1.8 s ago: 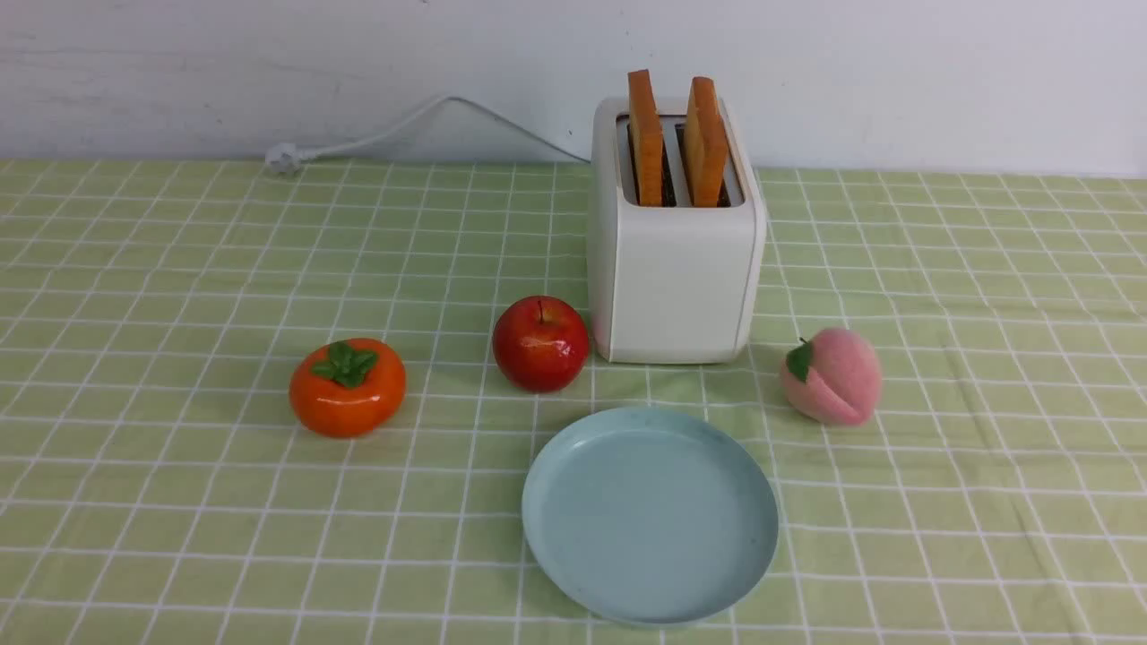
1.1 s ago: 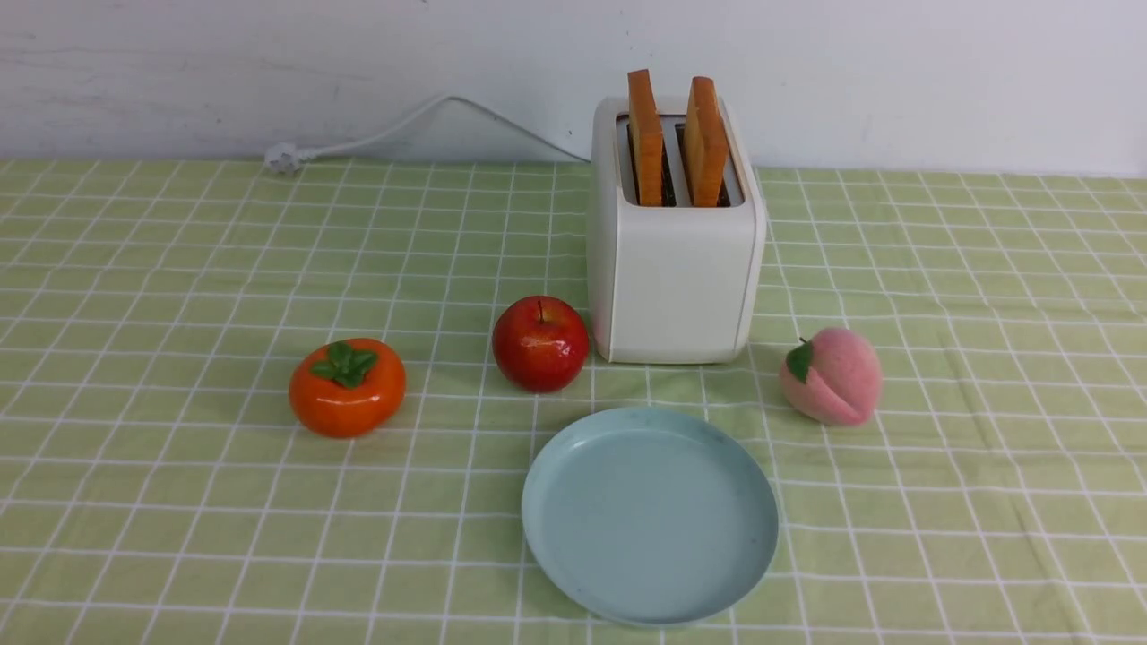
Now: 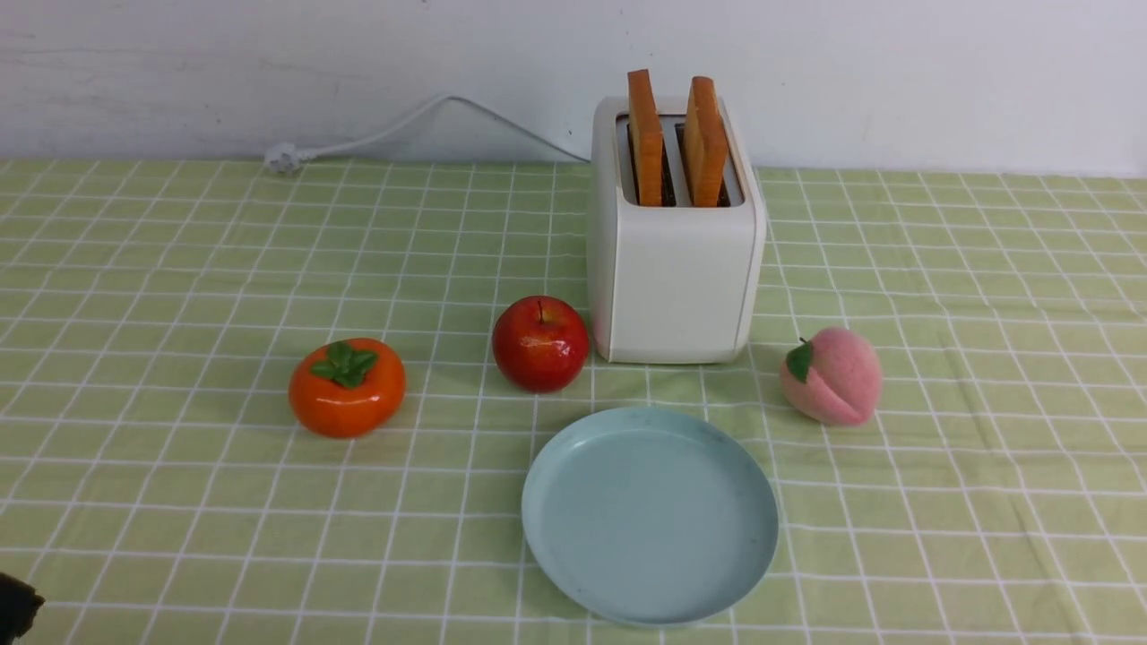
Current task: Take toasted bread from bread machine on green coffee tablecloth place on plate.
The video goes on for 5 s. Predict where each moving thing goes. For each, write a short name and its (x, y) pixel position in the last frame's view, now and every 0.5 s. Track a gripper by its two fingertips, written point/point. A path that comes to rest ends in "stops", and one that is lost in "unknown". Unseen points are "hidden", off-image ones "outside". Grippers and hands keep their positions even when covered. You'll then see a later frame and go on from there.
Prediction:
toasted bread slice: (645, 143) (645, 143) (645, 143) (645, 143) (645, 143) (643, 142) (652, 140) (646, 42) (670, 197) (703, 421) (684, 509)
robot's left gripper: (1, 596)/(6, 588) outside (44, 377)/(44, 377) (494, 178)/(494, 178) (621, 136)/(693, 149) (615, 96)/(667, 100) (643, 110)/(665, 112) outside outside (688, 357)/(703, 359) (647, 425)/(661, 426)
robot's right gripper: outside outside outside outside outside (1143, 507)/outside (1141, 511)/outside (1140, 512)/outside (1141, 503)/outside (1116, 559)/(1117, 558) (1104, 592)/(1106, 590)

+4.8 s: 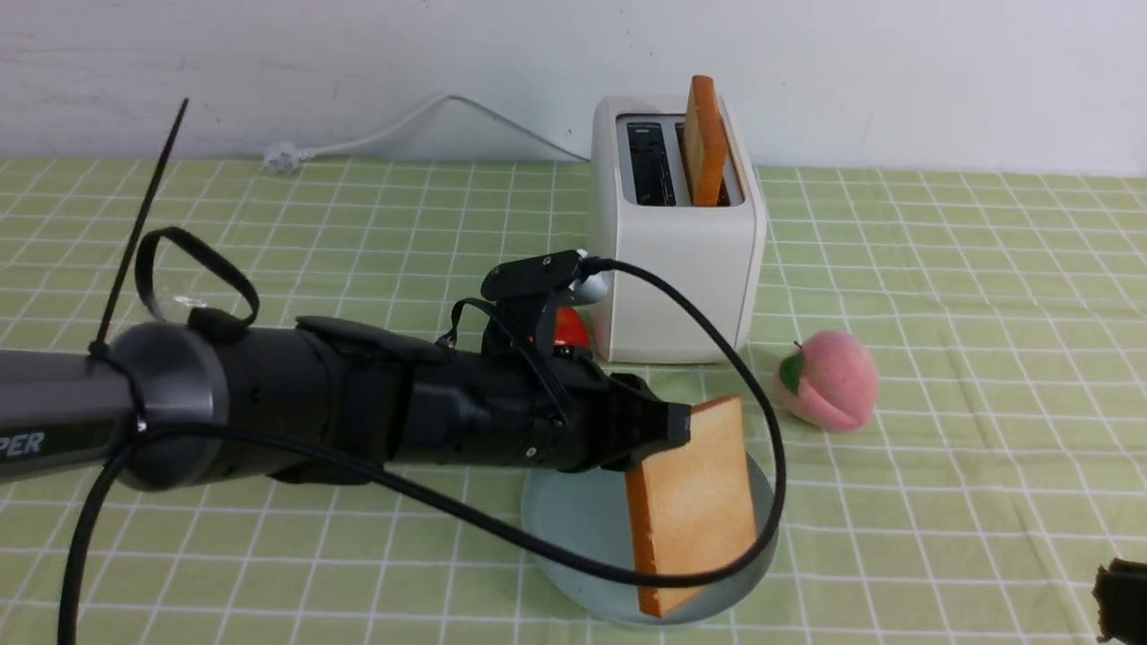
toasted bread slice: (692, 507) (671, 512) (651, 518) stops
toasted bread slice: (706, 147) (706, 147) (706, 147) (706, 147) (706, 147) (706, 147) (703, 140) (663, 275) (624, 410) (603, 496) (610, 509)
robot's left gripper: (664, 430)/(678, 430) (624, 424)/(665, 425) (507, 256)/(600, 248) (286, 335)/(286, 335) (234, 432)/(234, 432) (240, 436)/(240, 436) (240, 436)/(240, 436) (246, 440)/(246, 440) (246, 439)/(246, 440) (240, 436)/(241, 437) (253, 510)/(255, 512)
robot's right gripper: (1106, 592)/(1108, 591) (1097, 588)/(1099, 586) (1097, 579)/(1099, 577) (942, 352)/(945, 351) (741, 159)/(784, 156) (684, 171)/(740, 162) (697, 131)/(713, 129) (850, 93)/(869, 89) (636, 448)/(649, 449) (631, 446)/(657, 451) (739, 368)/(795, 373)

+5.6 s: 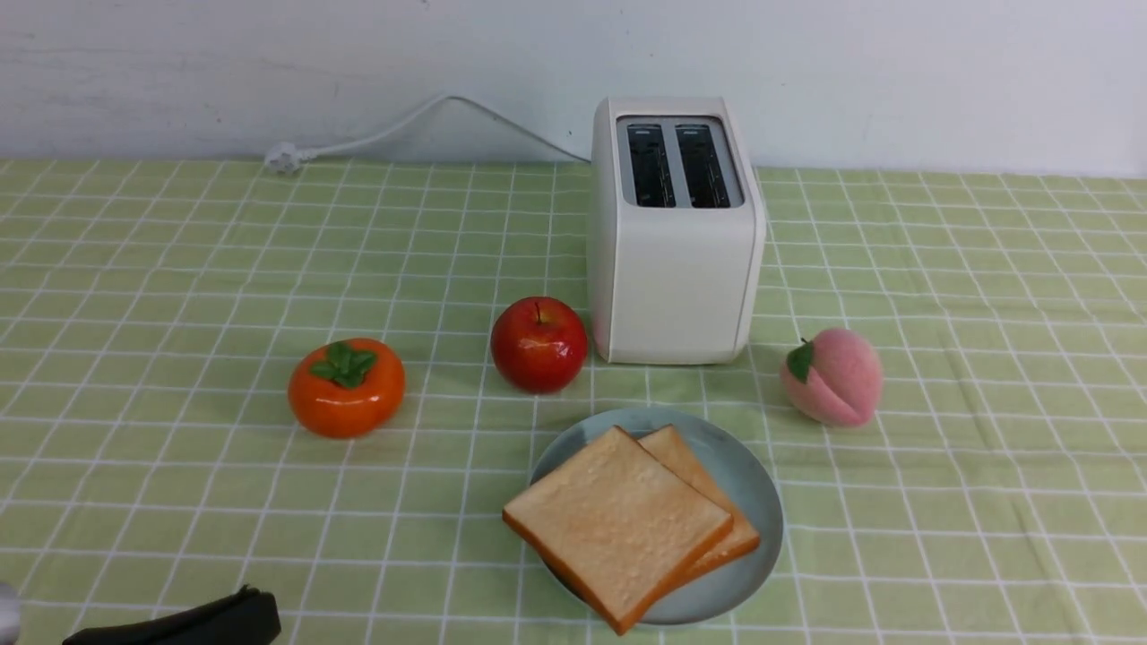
robot's left gripper: (261, 607)/(264, 608) (259, 606)/(263, 608) (258, 605)/(264, 608) (256, 605)/(264, 608) (254, 604)/(265, 608) (243, 598)/(256, 603) (253, 600)/(253, 600) (228, 565)/(228, 565) outside outside outside

